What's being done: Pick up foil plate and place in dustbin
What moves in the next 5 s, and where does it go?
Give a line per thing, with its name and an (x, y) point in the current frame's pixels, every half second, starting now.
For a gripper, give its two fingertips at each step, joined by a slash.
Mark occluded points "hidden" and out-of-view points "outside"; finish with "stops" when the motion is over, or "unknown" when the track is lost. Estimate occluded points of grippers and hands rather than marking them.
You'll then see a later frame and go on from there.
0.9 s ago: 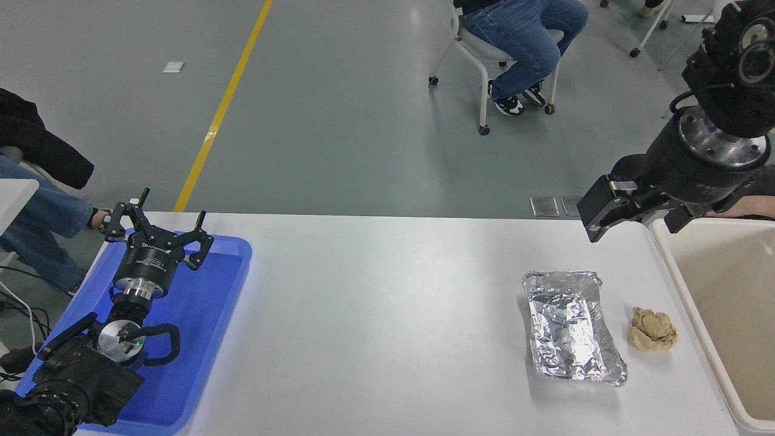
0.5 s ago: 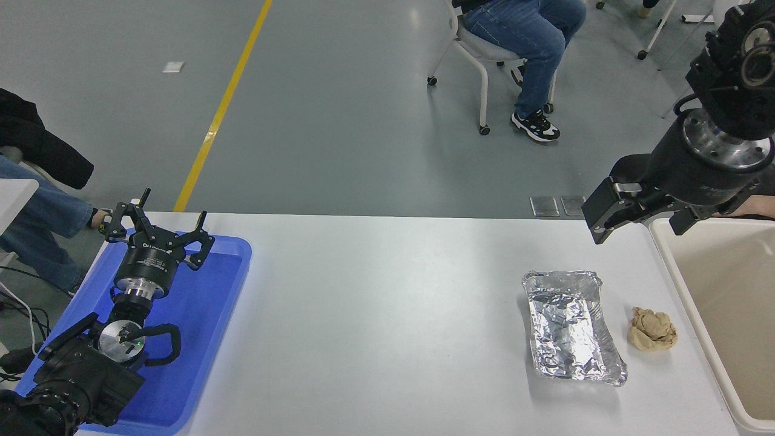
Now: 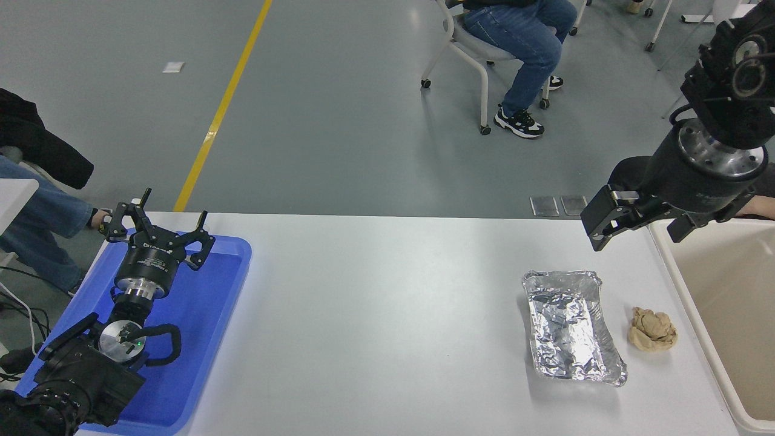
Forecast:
silver foil tray: (572, 327) (572, 327) (572, 327) (572, 327) (572, 327) (572, 327) (575, 327) (581, 304) (630, 248) (650, 213) (716, 209)
robot's right gripper: (601, 243)/(674, 237) (588, 251)/(653, 246) (600, 281)/(656, 280) (603, 311)/(655, 315) (595, 325)/(645, 329) (600, 331)/(620, 333) (607, 332)/(607, 332) (612, 310)/(612, 310) (668, 252)/(668, 252) (698, 206)/(698, 206) (757, 203)/(757, 203)

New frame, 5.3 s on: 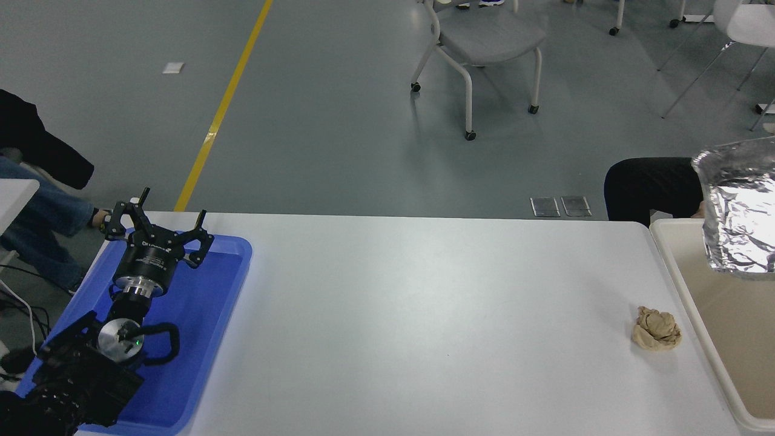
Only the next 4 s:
silver foil tray: (760, 208) (774, 235) (774, 275) (774, 308) (774, 327) hidden hidden hidden hidden
robot's right gripper: outside outside outside outside outside (733, 282)/outside (636, 256)/(691, 266) (568, 239)/(626, 243) (512, 224)/(574, 222)

